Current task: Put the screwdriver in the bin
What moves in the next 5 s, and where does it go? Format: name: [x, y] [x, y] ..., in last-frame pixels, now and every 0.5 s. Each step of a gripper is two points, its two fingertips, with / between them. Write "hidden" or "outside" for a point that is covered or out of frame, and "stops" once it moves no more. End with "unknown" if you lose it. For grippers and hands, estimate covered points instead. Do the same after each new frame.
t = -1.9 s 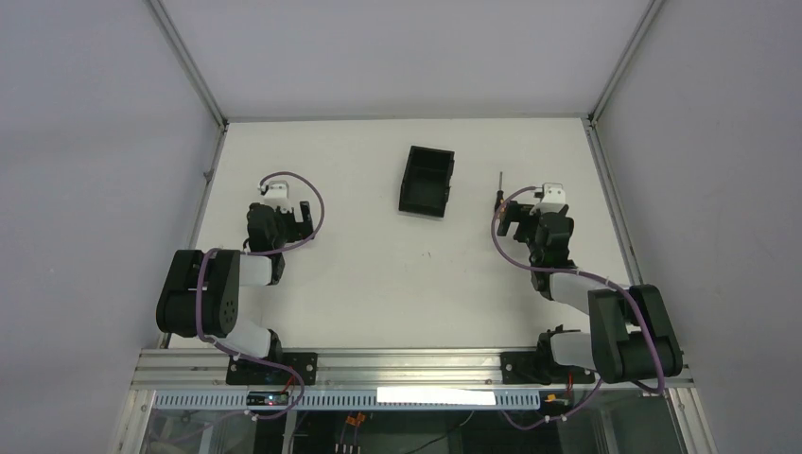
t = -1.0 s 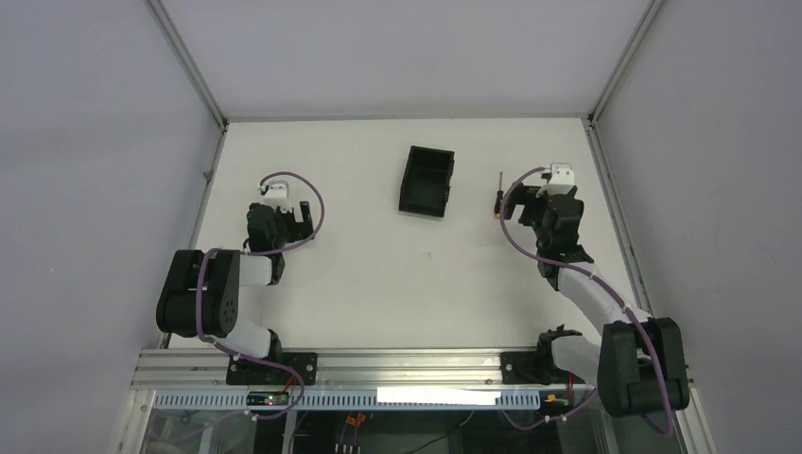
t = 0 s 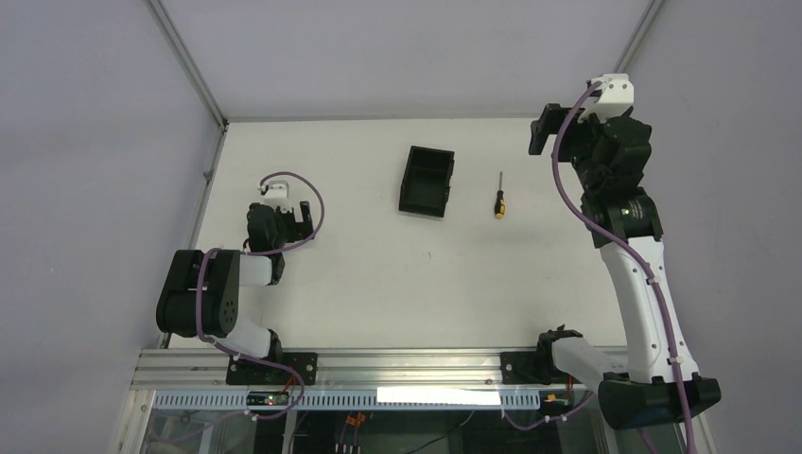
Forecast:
screwdriver with black and yellow handle: [500, 197] [500, 197] [500, 197] [501, 197] [504, 196] [508, 196] [516, 174] [529, 141] [535, 119] [500, 116] [461, 119]
right gripper: [534, 153]/[590, 155] [521, 151]/[577, 154] [506, 160]/[557, 163] [494, 180]/[534, 182] [498, 191]/[525, 192] [502, 202]/[517, 203] [509, 185]/[522, 185] [523, 158]/[536, 158] [529, 142]/[543, 142] [496, 140]/[510, 140] [457, 142]/[471, 141]

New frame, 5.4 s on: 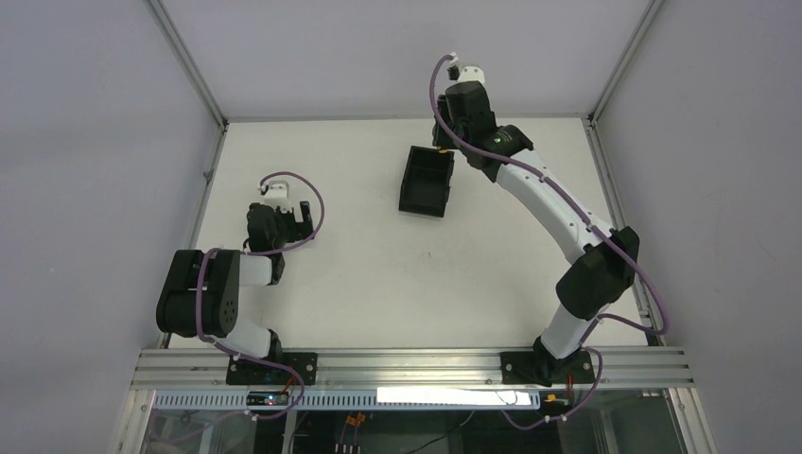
screwdriver with black and yellow handle: [440, 120] [433, 137] [428, 164] [426, 179] [427, 186] stops
right gripper: [435, 143]/[449, 142] [428, 158]/[441, 157] [423, 179]/[436, 178] [421, 189]/[434, 188] [415, 186]/[440, 186] [421, 157]/[460, 157] [421, 140]/[471, 140] [437, 138]/[491, 138] [480, 137]/[534, 138] [520, 136]/[575, 139] [528, 137]/[583, 140]

